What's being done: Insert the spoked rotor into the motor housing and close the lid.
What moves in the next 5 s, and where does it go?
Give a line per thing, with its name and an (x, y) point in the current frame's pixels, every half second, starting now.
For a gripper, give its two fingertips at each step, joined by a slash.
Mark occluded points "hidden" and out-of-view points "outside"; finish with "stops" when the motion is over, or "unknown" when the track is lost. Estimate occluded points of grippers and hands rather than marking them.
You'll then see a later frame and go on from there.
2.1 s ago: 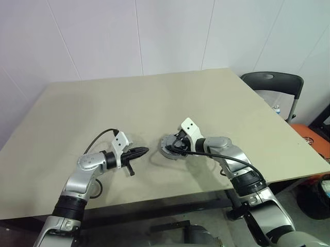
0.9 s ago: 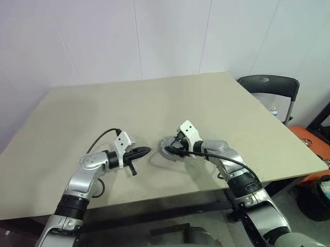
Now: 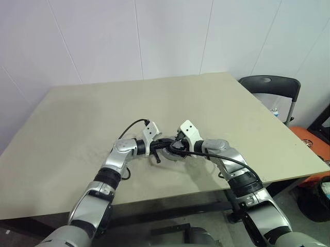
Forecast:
gray motor housing: (173, 149) (173, 149) (174, 149) (175, 150) (173, 147) (168, 140) (168, 139) (168, 138) (167, 136) (168, 134) (171, 129)
gray round lid: (173, 147) (173, 147) (174, 147) (175, 146) (173, 144) (168, 137) (168, 135) (168, 134) (167, 132) (168, 130) (171, 126)
left gripper: (174, 140)/(173, 142) (176, 142)/(175, 144) (173, 144)/(172, 145) (172, 144)/(171, 146) (164, 144)/(163, 145) (162, 143)/(161, 145) (162, 142)/(161, 143) (159, 133)/(158, 135) (153, 121)/(152, 123) (152, 117)/(151, 119) (153, 116)/(152, 120)
right gripper: (166, 149)/(171, 145) (167, 149)/(171, 146) (170, 148)/(172, 146) (185, 145)/(186, 144) (179, 146)/(180, 144) (177, 139)/(174, 136) (177, 139)/(175, 135) (178, 136)/(176, 132) (178, 134)/(176, 129) (179, 131)/(177, 125) (183, 128)/(181, 121)

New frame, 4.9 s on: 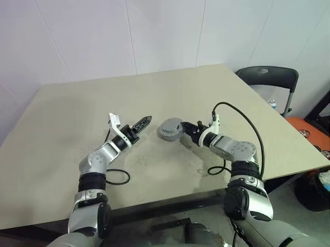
gray motor housing: (171, 131) (170, 123) (169, 115) (167, 119) (166, 118) (164, 117) (156, 115) (130, 115) (110, 120) (101, 127) (101, 128)
gray round lid: (171, 127) (170, 119) (169, 112) (167, 116) (166, 115) (164, 114) (156, 111) (130, 112) (110, 117) (101, 124) (100, 125)
left gripper: (152, 116)/(151, 119) (157, 116)/(156, 123) (162, 115)/(161, 127) (166, 113)/(164, 125) (164, 114)/(163, 124) (163, 112)/(161, 123) (155, 109)/(154, 120) (128, 110)/(128, 120) (110, 113)/(112, 123) (102, 120)/(105, 129) (94, 118)/(95, 128)
right gripper: (183, 129)/(181, 122) (181, 123)/(180, 116) (180, 118)/(178, 109) (178, 121)/(176, 113) (177, 121)/(175, 113) (176, 120)/(174, 111) (173, 115)/(172, 104) (171, 114)/(170, 103) (170, 113)/(169, 103) (169, 114)/(168, 103) (169, 115)/(166, 104)

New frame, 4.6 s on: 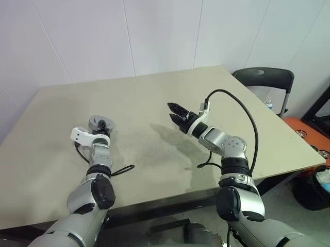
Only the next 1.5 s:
left gripper: (102, 120)/(105, 129) (93, 118)/(93, 128) (84, 116)/(81, 127) (92, 105)/(82, 120)

